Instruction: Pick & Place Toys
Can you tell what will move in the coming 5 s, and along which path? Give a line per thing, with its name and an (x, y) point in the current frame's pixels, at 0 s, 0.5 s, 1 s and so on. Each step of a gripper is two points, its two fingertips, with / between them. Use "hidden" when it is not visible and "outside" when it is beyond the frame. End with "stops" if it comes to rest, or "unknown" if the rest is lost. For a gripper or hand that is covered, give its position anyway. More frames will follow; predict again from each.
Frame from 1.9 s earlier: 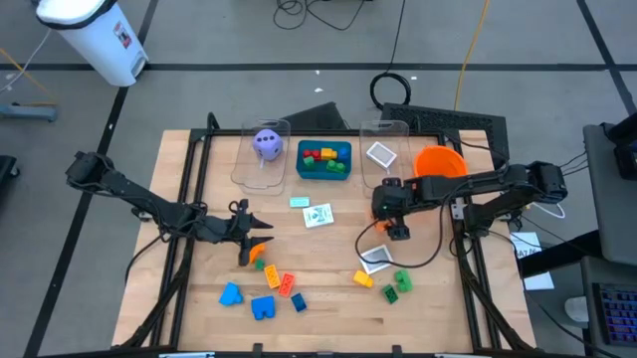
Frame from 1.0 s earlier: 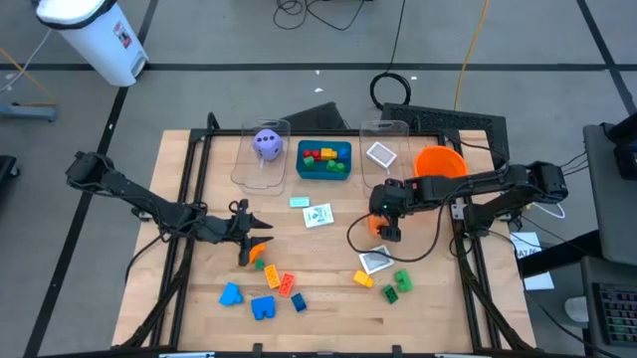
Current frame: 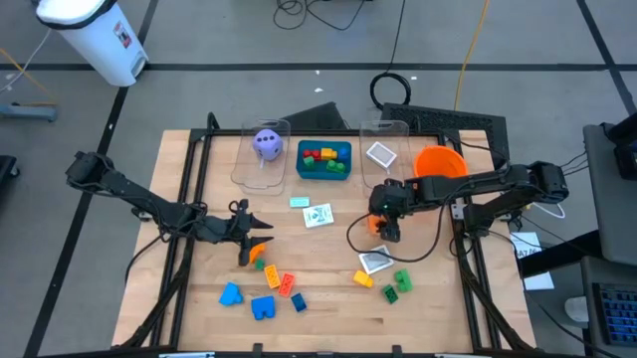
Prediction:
orange foam die: (379, 220) (379, 218) (379, 219) (379, 220) (381, 217) (383, 211) (384, 209) (382, 213) (373, 229) stops
robot's right gripper: (377, 225)/(379, 208) (377, 221)/(378, 211) (375, 216)/(375, 211) (375, 213)/(375, 213) (374, 213)/(374, 213) (374, 221)/(374, 213) (383, 220)/(385, 204) (385, 219)/(387, 201) (371, 243)/(370, 226) (360, 239)/(357, 221) (359, 239)/(355, 220)

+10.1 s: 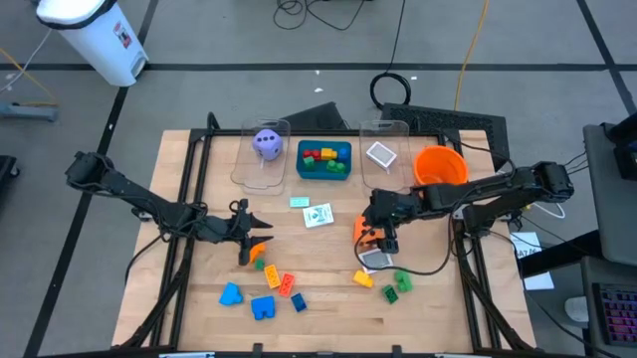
robot's right gripper: (365, 243)/(362, 217) (359, 242)/(356, 215) (353, 240)/(352, 215) (359, 238)/(361, 212) (359, 239)/(363, 213) (362, 239)/(367, 214) (364, 245)/(368, 220) (363, 247)/(367, 223) (371, 247)/(375, 229) (373, 246)/(375, 230) (369, 245)/(371, 226)

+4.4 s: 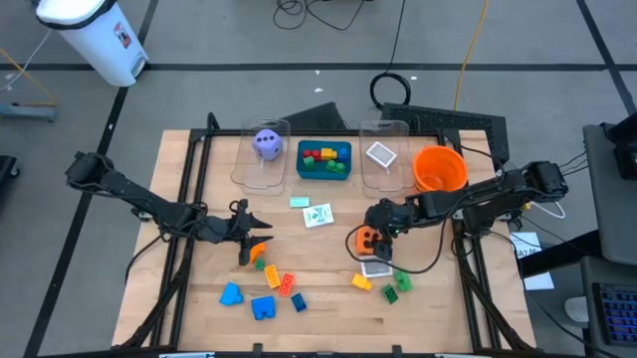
orange foam die: (370, 238) (371, 233) (371, 228) (372, 225) (373, 223) (373, 219) (373, 216) stops
robot's right gripper: (373, 246)/(375, 230) (369, 245)/(372, 227) (367, 233)/(370, 213) (366, 232)/(370, 212) (367, 235)/(370, 210) (367, 229)/(371, 204) (369, 228)/(371, 202) stops

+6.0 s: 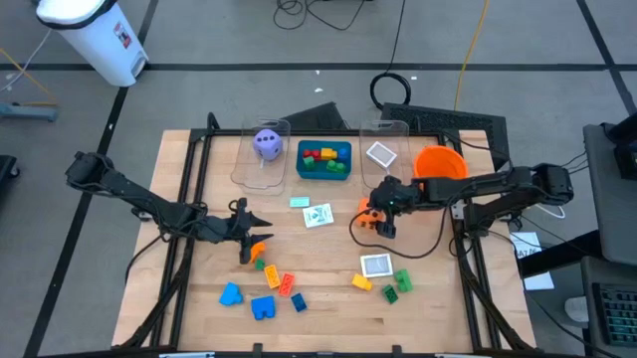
orange foam die: (370, 213) (370, 213) (370, 213) (370, 213) (357, 208) (336, 199) (322, 192) (312, 185) stops
robot's left gripper: (273, 225)/(274, 235) (273, 225)/(274, 235) (273, 225)/(274, 235) (273, 225)/(274, 235) (273, 225)/(274, 235) (276, 222)/(277, 233) (279, 199)/(283, 217) (282, 191)/(288, 216) (285, 188)/(292, 213) (285, 185)/(292, 211) (283, 181)/(292, 208)
robot's right gripper: (369, 223)/(373, 199) (368, 223)/(373, 199) (369, 222)/(373, 200) (369, 220)/(373, 202) (362, 218)/(365, 200) (339, 209)/(341, 190) (327, 193)/(328, 176) (324, 187)/(322, 171) stops

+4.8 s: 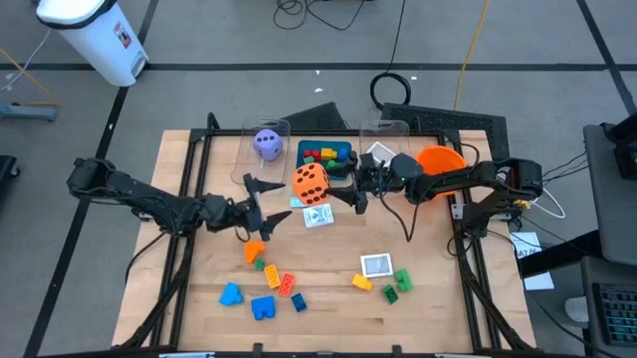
orange foam die: (311, 184) (311, 181) (312, 179) (313, 182) (315, 174) (316, 175) (316, 176) (315, 176) (315, 175) (315, 173) (318, 169)
robot's left gripper: (285, 184)/(292, 211) (282, 179)/(292, 205) (283, 176)/(294, 203) (293, 171)/(303, 198) (298, 161)/(311, 188) (299, 162)/(311, 189) (300, 163)/(311, 192) (300, 162)/(311, 190) (300, 162)/(311, 191) (301, 162)/(312, 190) (309, 166)/(317, 186)

